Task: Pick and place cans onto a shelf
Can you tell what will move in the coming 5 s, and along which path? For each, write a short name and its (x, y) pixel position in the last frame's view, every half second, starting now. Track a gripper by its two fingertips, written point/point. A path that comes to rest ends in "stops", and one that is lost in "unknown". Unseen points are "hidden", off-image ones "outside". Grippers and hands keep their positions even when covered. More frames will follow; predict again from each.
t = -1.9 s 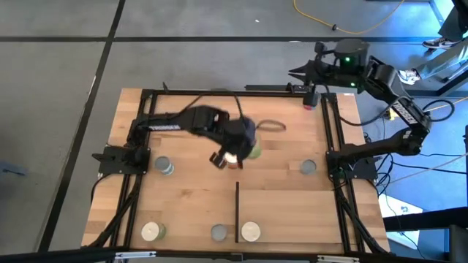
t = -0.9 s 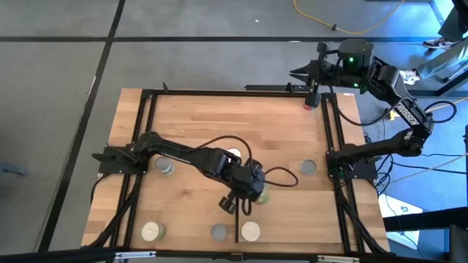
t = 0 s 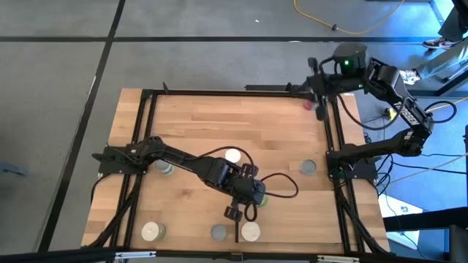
green can: (258, 197) (257, 197) hidden hidden hidden hidden (254, 199) (254, 199) (253, 200) (251, 201) (249, 202)
robot's left gripper: (252, 197)/(252, 197) (252, 197)/(252, 197) (252, 200)/(252, 200) (250, 201)/(250, 201) (252, 202)/(251, 204) (254, 192)/(254, 193) (240, 149)/(240, 149) (219, 135)/(219, 135) (211, 135)/(211, 135) stops
robot's right gripper: (289, 98)/(288, 95) (299, 123)/(298, 121) (299, 123)/(298, 121) (299, 123)/(298, 121) (299, 123)/(298, 121) (300, 124)/(298, 122) (305, 139)/(304, 137) (291, 155)/(289, 153) (282, 182)/(281, 181) (268, 196)/(267, 194) (260, 198)/(259, 197)

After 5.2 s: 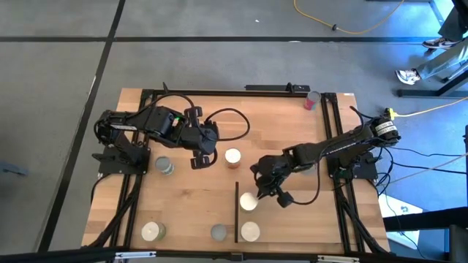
robot's left gripper: (211, 138)/(211, 138) (211, 141)/(211, 141) (212, 143)/(212, 145) (207, 147)/(207, 150) (219, 155)/(219, 157) (219, 158)/(219, 159) (228, 160)/(227, 160) stops
robot's right gripper: (259, 200)/(257, 198) (260, 186)/(259, 184) (254, 165)/(254, 163) (252, 154)/(252, 152) (258, 146)/(257, 144) (263, 133)/(263, 131) (266, 125)/(266, 123) stops

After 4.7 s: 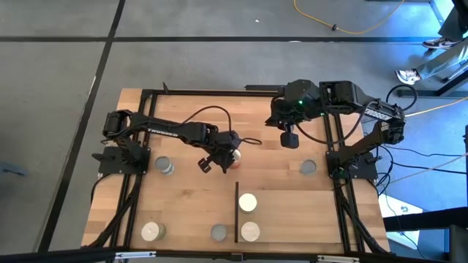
red-orange can: (233, 159) (235, 158) (238, 148) (251, 160) (268, 177) (274, 178) (274, 184) (273, 196) (272, 201) stops
robot's left gripper: (229, 160)/(228, 160) (230, 160)/(229, 160) (234, 152)/(234, 152) (248, 150)/(248, 150) (258, 178)/(258, 178) (272, 184)/(272, 184) (270, 183)/(270, 183) (269, 197)/(269, 197) (267, 200)/(267, 200) stops
robot's right gripper: (266, 125)/(266, 123) (266, 125)/(266, 123) (269, 124)/(269, 122) (282, 121)/(282, 119) (290, 126)/(290, 124) stops

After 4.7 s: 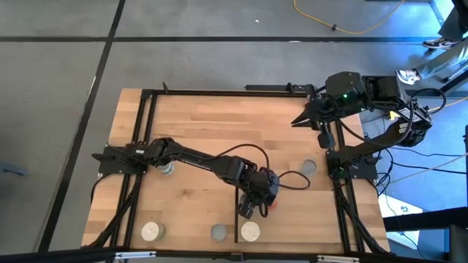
red-orange can: (270, 199) (270, 202) (270, 200) (271, 199) (271, 199) (271, 199) (271, 199) (271, 199) (271, 202) (270, 214) (271, 224)
robot's left gripper: (264, 201)/(264, 201) (266, 203)/(266, 203) (266, 202)/(265, 204) (261, 183)/(261, 184) (248, 154)/(248, 156) (234, 143)/(233, 145) (231, 138)/(230, 140) stops
robot's right gripper: (292, 127)/(291, 124) (292, 127)/(291, 124) (292, 127)/(291, 124) (298, 136)/(297, 133) (302, 155)/(300, 153) (276, 164)/(276, 162) (273, 179)/(272, 177) (270, 184)/(269, 182) (271, 192)/(270, 190) (270, 205)/(269, 203) (271, 214)/(270, 213)

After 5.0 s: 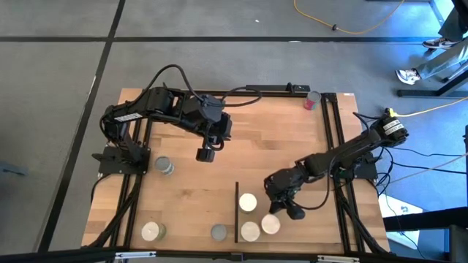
robot's left gripper: (231, 137)/(230, 139) (230, 137)/(230, 139) (216, 145)/(216, 147) (206, 175)/(206, 177) (181, 212)/(181, 214) (169, 225)/(171, 226) (164, 233)/(165, 234) (158, 233)/(160, 234) stops
robot's right gripper: (271, 214)/(270, 213) (272, 216)/(271, 214) (272, 195)/(271, 194) (269, 174)/(268, 172) (269, 178)/(268, 176) stops

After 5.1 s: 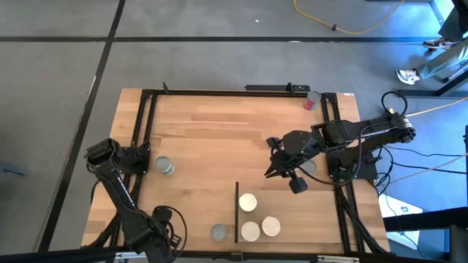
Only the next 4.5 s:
robot's left gripper: (158, 235)/(159, 235) (162, 232)/(162, 232) (174, 204)/(174, 204) (184, 162)/(184, 162) (212, 142)/(212, 142) (226, 151)/(226, 151) (234, 151)/(233, 151) (237, 144)/(236, 146) (232, 140)/(231, 142) (224, 144)/(224, 146)
robot's right gripper: (266, 178)/(265, 176) (265, 178)/(264, 176) (265, 178)/(264, 176) (261, 170)/(261, 167) (261, 157)/(260, 155) (266, 147)/(266, 145) (268, 147)/(268, 145) (269, 147)/(268, 145) (258, 144)/(258, 142) (251, 145)/(251, 142)

